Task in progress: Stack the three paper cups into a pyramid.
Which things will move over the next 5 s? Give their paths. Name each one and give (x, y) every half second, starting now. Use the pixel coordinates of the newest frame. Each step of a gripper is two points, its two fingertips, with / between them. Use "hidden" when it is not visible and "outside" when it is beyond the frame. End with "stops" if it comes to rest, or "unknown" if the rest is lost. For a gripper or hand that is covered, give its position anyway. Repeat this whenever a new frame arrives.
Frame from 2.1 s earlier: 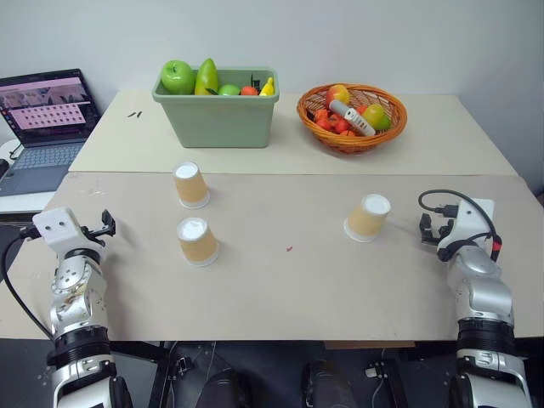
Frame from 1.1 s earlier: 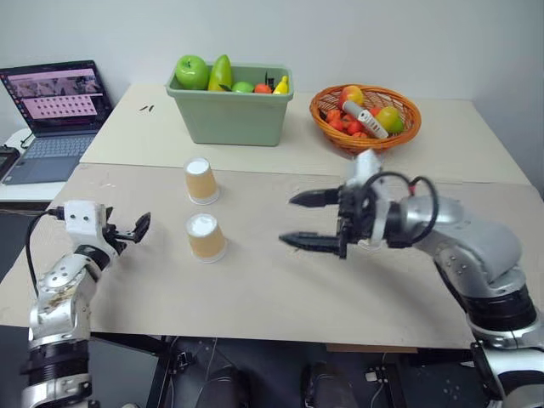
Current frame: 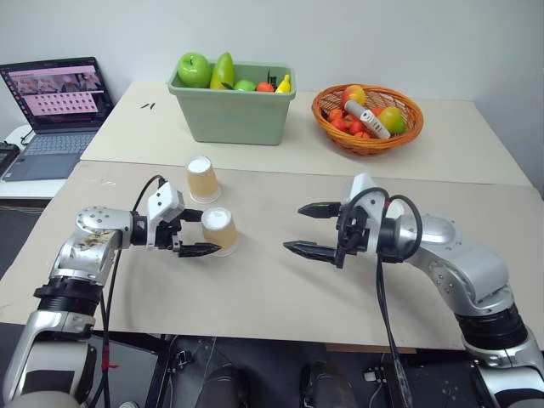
tan paper cup: (220, 231) (220, 231) (248, 232) (281, 233) (300, 236) (298, 236) (305, 237) stops
tan paper cup: (203, 179) (203, 179) (205, 179) (208, 178) (208, 178) (204, 179) (214, 177) (211, 175) (210, 171) (211, 169) (211, 167)
left gripper: (213, 216)/(222, 247) (221, 210)/(231, 242) (247, 214)/(257, 240) (280, 217)/(289, 241) (296, 216)/(304, 245) (271, 212)/(279, 251) (197, 200)/(237, 207) (192, 191)/(233, 198) (189, 184)/(228, 191) (187, 175)/(220, 183) (193, 159)/(225, 165)
right gripper: (283, 244)/(298, 211) (284, 246)/(298, 213) (289, 238)/(305, 206) (295, 228)/(314, 197) (300, 222)/(319, 192) (298, 222)/(317, 193) (330, 221)/(351, 196) (355, 230)/(378, 207) stops

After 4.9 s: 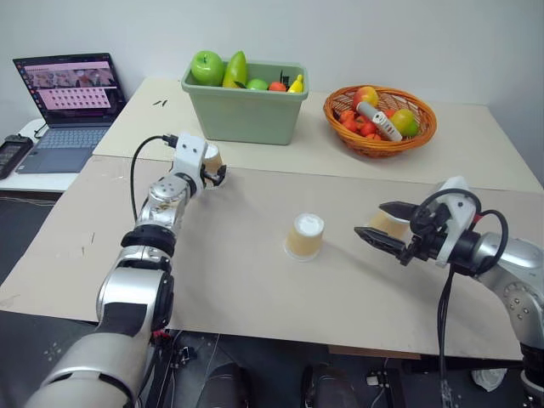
tan paper cup: (303, 237) (303, 237) (303, 237) (303, 237) (309, 237) stops
tan paper cup: (211, 167) (213, 167) (221, 185) (240, 230) (261, 236) (274, 235) stops
tan paper cup: (388, 225) (388, 225) (388, 225) (385, 224) (387, 224) (386, 224) (386, 224) (385, 224) (386, 223) (373, 215) (316, 200)
left gripper: (192, 160)/(225, 166) (197, 157)/(223, 162) (210, 172)/(229, 180) (236, 212)/(246, 231) (259, 214)/(268, 243) (267, 203)/(277, 241) (252, 177)/(260, 217) (258, 172)/(269, 213) (257, 169)/(269, 210) (254, 169)/(267, 209) (245, 175)/(259, 213)
right gripper: (354, 229)/(379, 207) (354, 228)/(380, 206) (353, 229)/(378, 207) (350, 231)/(375, 209) (356, 231)/(382, 211) (370, 235)/(399, 215) (396, 244)/(425, 228) (380, 224)/(407, 211) (374, 212)/(398, 199) (366, 205)/(383, 190) (313, 194)/(316, 168)

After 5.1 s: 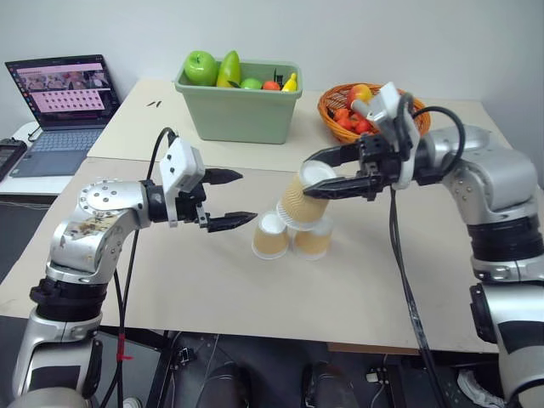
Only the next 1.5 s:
left gripper: (243, 176)/(258, 214) (240, 180)/(256, 218) (238, 183)/(255, 220) (235, 185)/(253, 222)
right gripper: (303, 191)/(303, 163) (303, 183)/(303, 152) (310, 165)/(310, 132) (317, 146)/(317, 111)

